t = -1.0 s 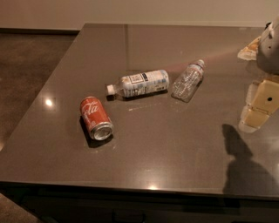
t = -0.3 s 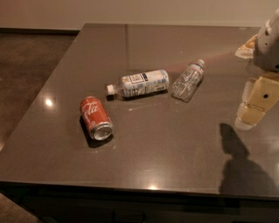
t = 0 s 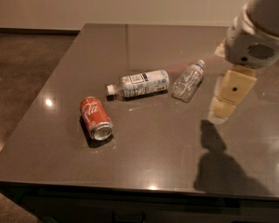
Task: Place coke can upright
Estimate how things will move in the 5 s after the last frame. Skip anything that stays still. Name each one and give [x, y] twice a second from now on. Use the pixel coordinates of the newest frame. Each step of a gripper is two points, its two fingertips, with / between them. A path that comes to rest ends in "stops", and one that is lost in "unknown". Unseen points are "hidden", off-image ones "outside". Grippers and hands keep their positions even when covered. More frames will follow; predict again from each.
robot gripper: [215, 121]/[216, 53] [181, 119]/[195, 54] [149, 125]/[174, 59] [123, 130]/[158, 69] [103, 128]/[155, 76] [98, 127]/[152, 78] [82, 126]/[143, 81] [68, 126]/[134, 92] [60, 123]/[128, 100] [64, 122]/[122, 105] [80, 123]/[109, 113]

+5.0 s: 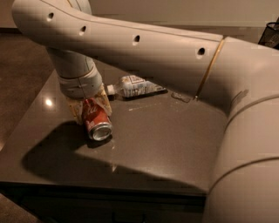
red coke can: [96, 119] [92, 115] [90, 109] [89, 103] [92, 96] [93, 90] [94, 90] [94, 93] [93, 102] [91, 105] [91, 105]
robot gripper: [80, 123]/[109, 113] [76, 120]/[105, 109] [73, 114]/[102, 99] [71, 108]/[98, 90] [74, 100]/[94, 84] [76, 94]/[91, 80] [76, 93]/[90, 79] [77, 95]/[89, 82] [78, 101]/[86, 88] [75, 105]/[84, 91] [75, 105]/[83, 91]

